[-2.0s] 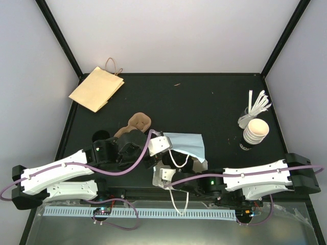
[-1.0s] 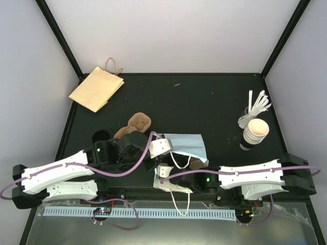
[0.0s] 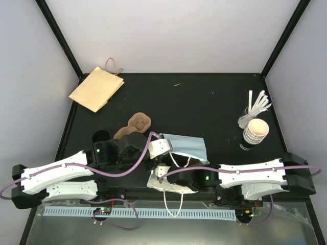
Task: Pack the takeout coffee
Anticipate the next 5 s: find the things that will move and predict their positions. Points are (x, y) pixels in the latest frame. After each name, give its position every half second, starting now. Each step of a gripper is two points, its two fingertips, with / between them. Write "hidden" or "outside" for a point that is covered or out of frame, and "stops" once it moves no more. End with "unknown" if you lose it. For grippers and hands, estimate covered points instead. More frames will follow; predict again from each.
light blue paper bag: (178, 163) (178, 163) (179, 164) (180, 164) (180, 165) (180, 165) (180, 163) (180, 161) (179, 154) (181, 143) (182, 141)
coffee cup with black lid: (171, 157) (171, 157) hidden hidden hidden hidden hidden hidden hidden (170, 147) (170, 141)
brown pulp cup carrier: (183, 156) (183, 157) (183, 157) hidden hidden hidden hidden hidden (181, 155) (183, 150) (184, 145)
left gripper: (156, 167)/(159, 164) (156, 167)/(159, 164) (156, 167)/(159, 164) (156, 167)/(159, 164) (157, 167)/(159, 164) (157, 166)/(160, 163) (159, 156)/(162, 151) (161, 144)/(165, 137) (170, 127)/(177, 118) (154, 121)/(162, 112) (147, 129)/(154, 120)
right gripper: (163, 160)/(180, 155) (163, 159)/(181, 154) (164, 159)/(181, 154) (164, 158)/(182, 153) (165, 158)/(182, 153) (165, 157)/(182, 151) (165, 157)/(181, 150) (165, 157)/(180, 150) (166, 157)/(178, 145) (167, 154)/(175, 141) (170, 150)/(173, 134)

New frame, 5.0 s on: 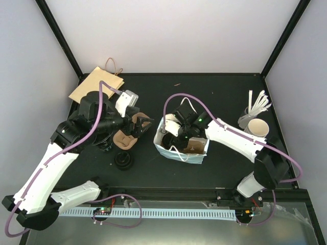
coffee cup with black lid: (170, 141) (172, 137) (171, 137) (170, 139) (171, 139) (173, 137) stops
left gripper: (147, 129)/(154, 120) (153, 134)/(156, 128) (158, 140)/(160, 136) (160, 141)/(162, 138) (160, 141)/(162, 138) (160, 142)/(162, 139) (159, 143)/(162, 139) (159, 141)/(161, 138) (153, 132)/(156, 127) (157, 123)/(164, 116) (165, 124)/(172, 118)
right gripper: (170, 150)/(173, 134) (174, 145)/(176, 130) (174, 145)/(176, 130) (172, 146)/(174, 132) (173, 146)/(175, 131) (180, 145)/(176, 130) (184, 143)/(177, 129) (184, 143)/(173, 131) (187, 132)/(170, 116) (203, 134)/(189, 113) (213, 145)/(205, 126)

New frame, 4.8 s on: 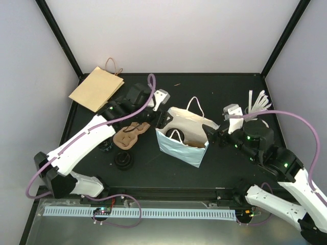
light blue paper bag: (186, 137) (186, 137) (179, 129) (175, 119) (178, 114) stops
coffee cup with black lid: (175, 137) (175, 136) (169, 128) (168, 118) (170, 114) stops
brown pulp cup carrier: (185, 144) (185, 144) (178, 137) (173, 128) hidden hidden hidden hidden hidden hidden hidden
left gripper: (166, 125)/(173, 118) (165, 122)/(169, 117) (161, 112)/(165, 109) (161, 98)/(166, 95) (160, 93)/(165, 89) (146, 104)/(153, 91) (135, 124)/(142, 110) (127, 144)/(132, 130) (128, 146)/(134, 133) (129, 148)/(135, 135) (129, 148)/(136, 135)
right gripper: (211, 143)/(202, 125) (217, 147)/(210, 129) (216, 147)/(210, 128) (217, 148)/(211, 129) (215, 149)/(211, 130) (213, 145)/(211, 128) (210, 142)/(210, 126) (209, 140)/(211, 124) (228, 135)/(232, 127) (245, 130)/(251, 129) (246, 129)/(252, 130)

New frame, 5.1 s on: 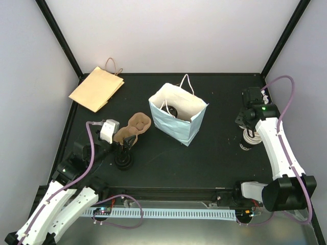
stack of paper cups: (252, 136) (251, 137) (251, 138) (251, 136) (254, 141) (255, 143) (254, 141) (252, 138) (247, 142) stops
open black paper cup: (254, 131) (254, 132) (255, 134) (255, 133) (258, 137) (259, 138) (257, 136) (256, 134) (253, 131) (251, 123) (220, 138)
right gripper: (246, 129)/(252, 131) (245, 130)/(251, 132) (246, 132)/(252, 134) (248, 130)/(254, 132) (251, 132)/(257, 134) (251, 132)/(256, 134) (249, 131)/(255, 132) (248, 129)/(254, 131) (246, 127)/(252, 128) (248, 121)/(253, 123) (219, 136)/(223, 135)

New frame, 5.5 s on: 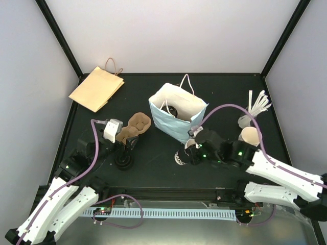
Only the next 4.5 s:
open black paper cup: (186, 153) hidden (176, 149) stops
left gripper: (132, 148)/(138, 136) (132, 148)/(138, 136) (132, 148)/(139, 136) (132, 148)/(139, 136) (131, 149)/(138, 137) (128, 155)/(133, 144) (124, 162)/(132, 154) (123, 164)/(132, 158) stops
right gripper: (188, 151)/(191, 148) (175, 156)/(179, 152) (172, 154)/(175, 150) (170, 154)/(174, 149) (172, 156)/(176, 149) (183, 153)/(182, 147) (182, 154)/(179, 148) stops

